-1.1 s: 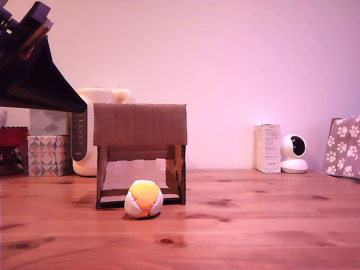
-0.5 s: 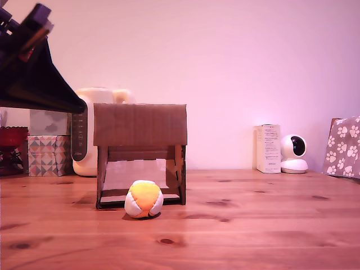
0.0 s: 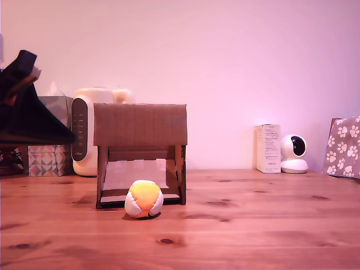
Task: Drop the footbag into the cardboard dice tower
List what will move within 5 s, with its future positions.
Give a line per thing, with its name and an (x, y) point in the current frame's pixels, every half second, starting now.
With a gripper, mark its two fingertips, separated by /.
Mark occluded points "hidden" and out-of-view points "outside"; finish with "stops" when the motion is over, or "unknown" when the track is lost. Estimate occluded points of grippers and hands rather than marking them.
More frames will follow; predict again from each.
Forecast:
orange and white footbag: (144, 199) (144, 199) (144, 199) (144, 199) (144, 199) (144, 199) (154, 176) (165, 137) (143, 86) (131, 51) (138, 71)
black robot gripper: (75, 139)/(73, 137) (104, 139)/(101, 138) (137, 144)/(128, 146) (152, 153)/(119, 162) (166, 177)/(123, 181) (160, 194)/(130, 194) (160, 174)/(141, 174) (173, 134)/(155, 134) (150, 84)/(133, 84) (138, 48)/(120, 50) (145, 68)/(129, 68)

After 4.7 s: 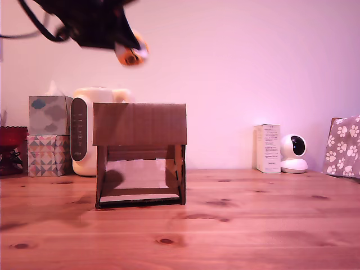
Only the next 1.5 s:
orange and white footbag: (132, 48) (143, 86) (158, 147) (170, 196)
black robot gripper: (139, 46)/(121, 47) (150, 83)/(134, 82) (144, 82)/(132, 83) (139, 82)/(131, 84)

